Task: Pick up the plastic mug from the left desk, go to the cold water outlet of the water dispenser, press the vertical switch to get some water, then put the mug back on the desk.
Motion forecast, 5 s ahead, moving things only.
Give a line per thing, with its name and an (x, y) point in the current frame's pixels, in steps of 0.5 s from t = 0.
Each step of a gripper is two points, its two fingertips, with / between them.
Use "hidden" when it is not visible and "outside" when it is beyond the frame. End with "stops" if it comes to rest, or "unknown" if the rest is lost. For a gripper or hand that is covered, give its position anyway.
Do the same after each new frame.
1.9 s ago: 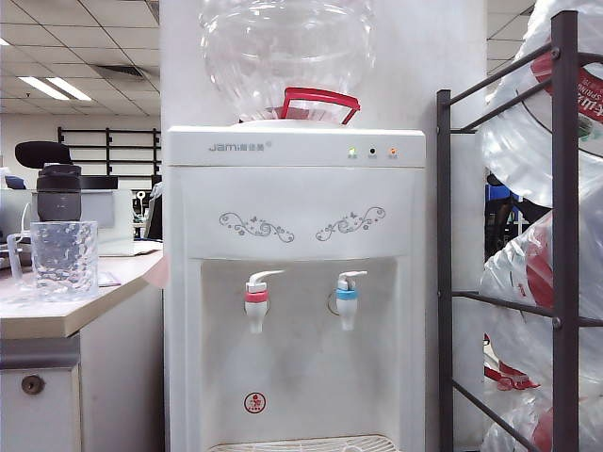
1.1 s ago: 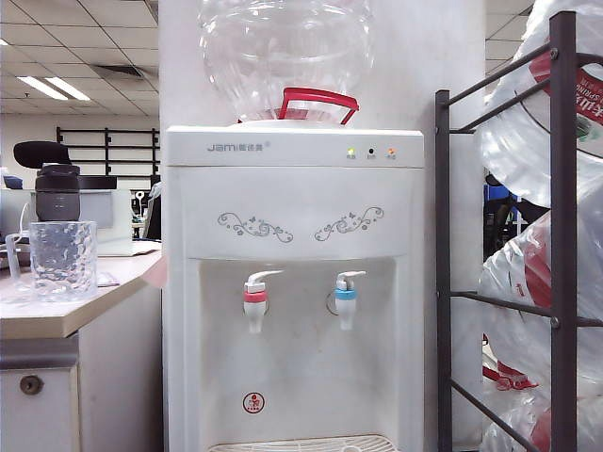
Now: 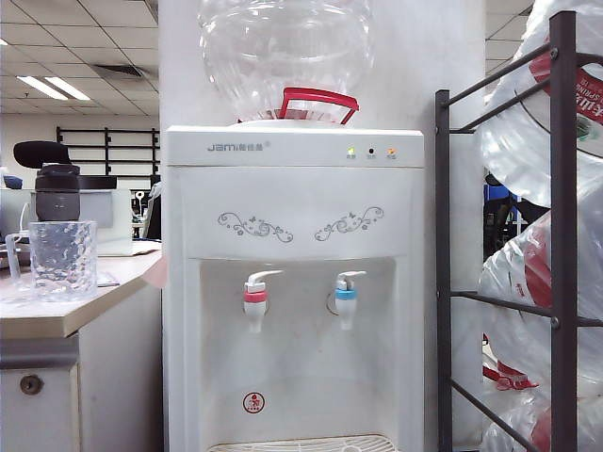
clear plastic mug: (60, 261) (60, 261) (60, 261) (60, 261) (60, 261) (60, 261) (62, 261) (64, 260) (68, 259) (55, 259) (57, 243)
robot's left gripper: outside outside outside/(2, 236) outside/(8, 225) outside/(25, 248) outside/(32, 254) outside/(36, 258) outside/(42, 253) outside/(42, 250) (26, 240)/(29, 240) (37, 242)/(39, 241)

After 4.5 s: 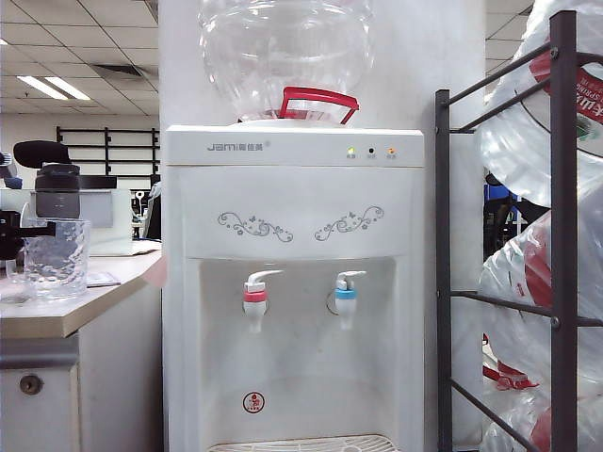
clear plastic mug: (55, 259) (58, 247) (70, 186) (143, 133) (246, 129) (293, 220) (306, 301) (318, 320) (325, 351) (318, 374) (333, 372)
robot's left gripper: (25, 240)/(28, 240) (36, 242)/(38, 242) (28, 172)/(30, 172) (109, 131)/(112, 130) (209, 134)/(212, 133) (250, 212)/(253, 211) (260, 287)/(263, 286) (272, 298)/(275, 298) (282, 330)/(285, 330) (272, 346)/(275, 346) (286, 346)/(289, 346)

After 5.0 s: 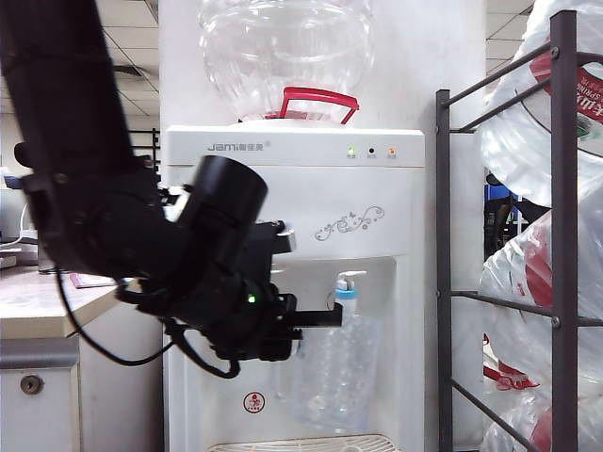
clear plastic mug: (333, 372) (336, 373) (346, 380) (349, 375) (353, 382) (358, 380) (360, 374) (364, 364) (364, 357) stops
robot's left gripper: (285, 346)/(288, 346) (277, 349)/(280, 349) (297, 351)/(301, 351) (302, 344)/(305, 344) (298, 364)/(301, 364) (302, 363)/(305, 363) (300, 360)/(303, 360) (304, 353)/(307, 353) (311, 343)/(315, 343) stops
robot's right gripper: outside outside outside outside outside outside outside outside outside outside (445, 68)/(445, 68)

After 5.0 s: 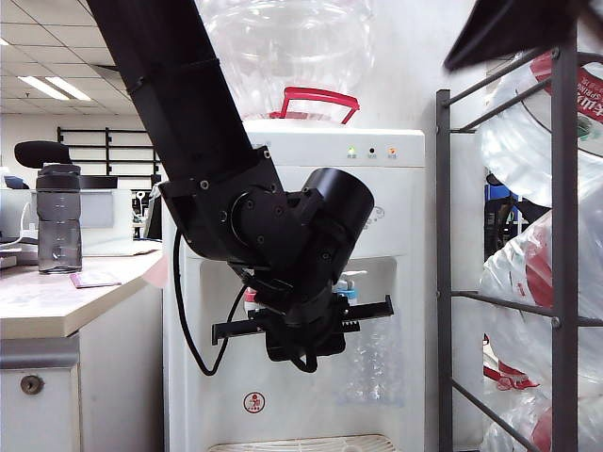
robot's right gripper: (447, 58)/(447, 58) (396, 146)/(396, 146) (384, 177)/(384, 177) (374, 190)/(374, 190) (368, 228)/(368, 228) (363, 232)/(363, 232) (370, 229)/(370, 229) (370, 236)/(370, 236) (364, 253)/(364, 253) (358, 255)/(358, 255) (361, 266)/(361, 266)

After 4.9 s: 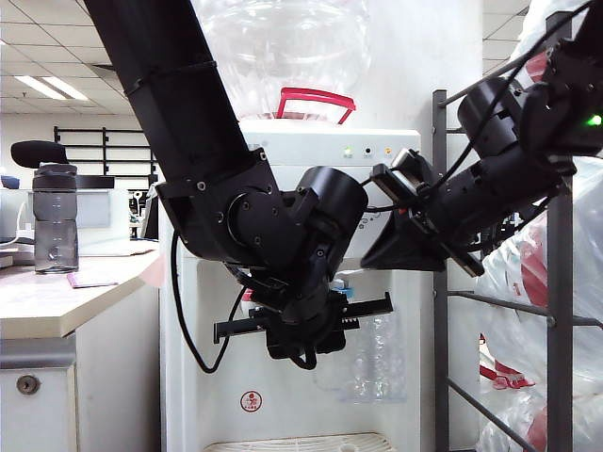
robot's right gripper: (359, 263)/(359, 263) (359, 266)/(359, 266) (354, 227)/(354, 227) (358, 227)/(358, 227) (358, 220)/(358, 220) (364, 221)/(364, 221) (374, 244)/(374, 244) (370, 261)/(370, 261) (358, 265)/(358, 265) (353, 269)/(353, 269) (354, 273)/(354, 273)

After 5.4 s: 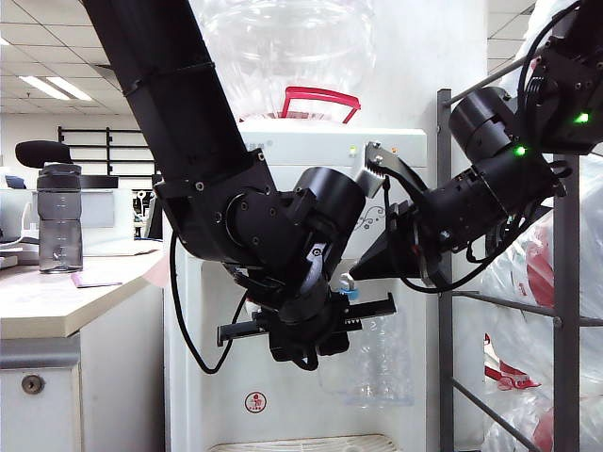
robot's right gripper: (354, 275)/(354, 275) (355, 276)/(355, 276) (355, 274)/(355, 274) (360, 271)/(360, 271) (361, 277)/(361, 277) (362, 279)/(362, 279) (362, 280)/(362, 280) (364, 283)/(364, 283) stops

